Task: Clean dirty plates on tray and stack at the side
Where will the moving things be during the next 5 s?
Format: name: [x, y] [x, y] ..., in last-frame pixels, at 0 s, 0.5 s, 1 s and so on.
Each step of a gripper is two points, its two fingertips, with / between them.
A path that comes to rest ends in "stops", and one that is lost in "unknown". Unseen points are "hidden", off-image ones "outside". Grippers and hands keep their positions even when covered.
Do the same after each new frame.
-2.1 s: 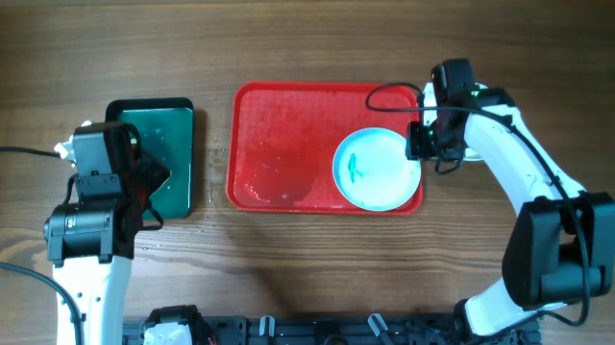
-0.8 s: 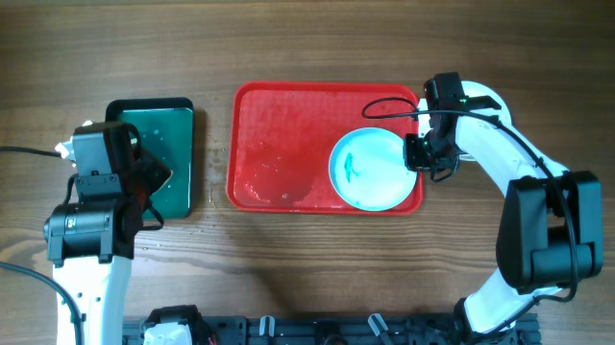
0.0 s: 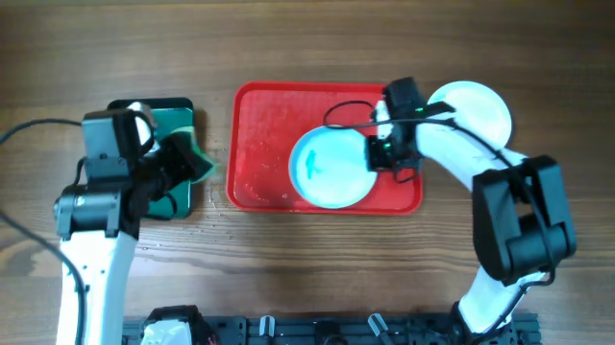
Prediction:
light blue plate: [332, 167] [302, 167] [300, 167] [298, 167] [296, 167] [295, 167] [294, 151] [297, 150] [316, 137] [368, 112] [341, 101]
green sponge: [193, 155] [275, 153] [273, 161] [274, 167] [283, 163] [269, 165] [179, 148] [159, 164] [153, 167] stops
robot's left gripper: [192, 153]/[192, 153] [271, 150]/[271, 150] [299, 161]/[299, 161] [254, 163]/[254, 163] [285, 152]/[285, 152] [256, 167]/[256, 167] [165, 129]/[165, 129] [154, 159]/[154, 159] [143, 170]/[166, 142] [138, 160]/[167, 124] [138, 160]/[167, 124]
robot's right gripper: [368, 166]/[370, 166] [342, 165]/[342, 165] [341, 165]/[342, 165] [336, 166]/[336, 166] [337, 167]/[338, 167] [337, 167]/[337, 167] [339, 151]/[339, 151] [341, 144]/[341, 144] [358, 136]/[359, 136] [417, 102]/[417, 102] [378, 76]/[379, 76]

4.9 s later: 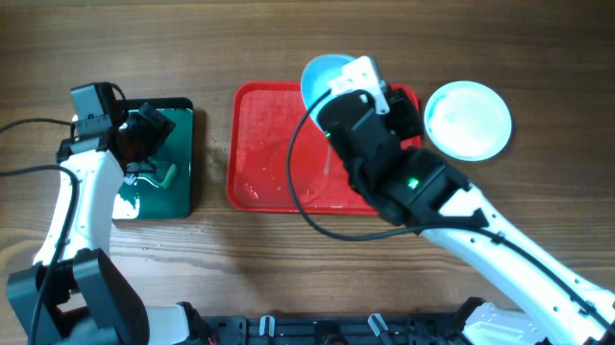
light blue plate: [343, 97] [334, 117] [325, 137] [375, 131] [426, 124] [466, 119] stops
robot's right gripper: [387, 85]/[387, 85] [341, 86]/[342, 86] [335, 106]/[335, 105] [469, 78]/[469, 78] [519, 122]/[520, 123] [501, 111]/[533, 134] [490, 156]/[533, 185] [483, 160]/[518, 195] [474, 158]/[512, 190] [461, 164]/[508, 181] [419, 182]/[461, 170]

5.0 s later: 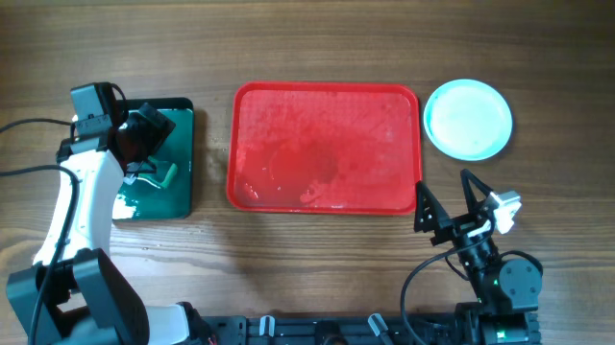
robot's left gripper: [138, 160]/[167, 124] [138, 160]/[167, 124] [138, 160]/[167, 124] [138, 160]/[167, 124] [140, 172]/[169, 136] [178, 183]/[219, 165] [162, 191]/[205, 177] [152, 180]/[197, 172] [156, 185]/[205, 180] stops
robot's right gripper: [419, 182]/[461, 170] [431, 178]/[480, 173] stops

